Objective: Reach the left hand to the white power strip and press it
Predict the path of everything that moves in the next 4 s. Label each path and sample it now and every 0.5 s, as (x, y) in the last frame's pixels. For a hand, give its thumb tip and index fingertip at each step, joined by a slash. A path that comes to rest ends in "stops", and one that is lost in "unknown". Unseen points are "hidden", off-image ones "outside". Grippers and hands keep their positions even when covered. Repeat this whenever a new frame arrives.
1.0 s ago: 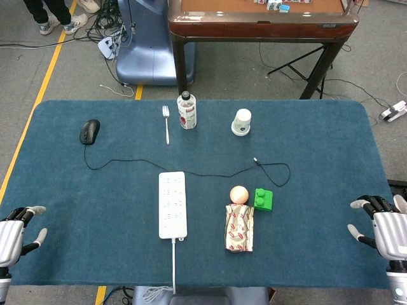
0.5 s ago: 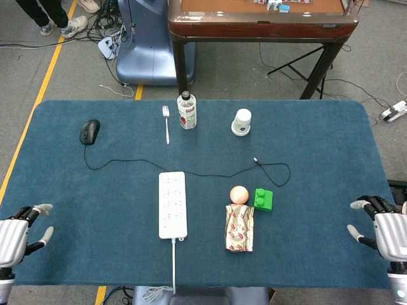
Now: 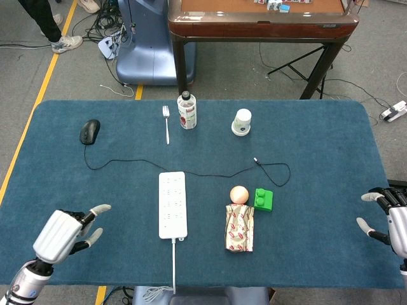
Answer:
left robot hand: (102, 229)/(110, 207) (147, 231)/(164, 217) (155, 236)/(174, 222) (157, 237)/(175, 222) (157, 239)/(173, 225) (158, 239)/(174, 225) (158, 240)/(173, 226) (158, 240)/(173, 226) (144, 224)/(160, 207)
right robot hand: (357, 219)/(362, 198) (361, 220)/(366, 200) (360, 222)/(364, 201) (358, 222)/(363, 202) (357, 223)/(361, 202) (354, 223)/(359, 203) (354, 224)/(358, 204) stops

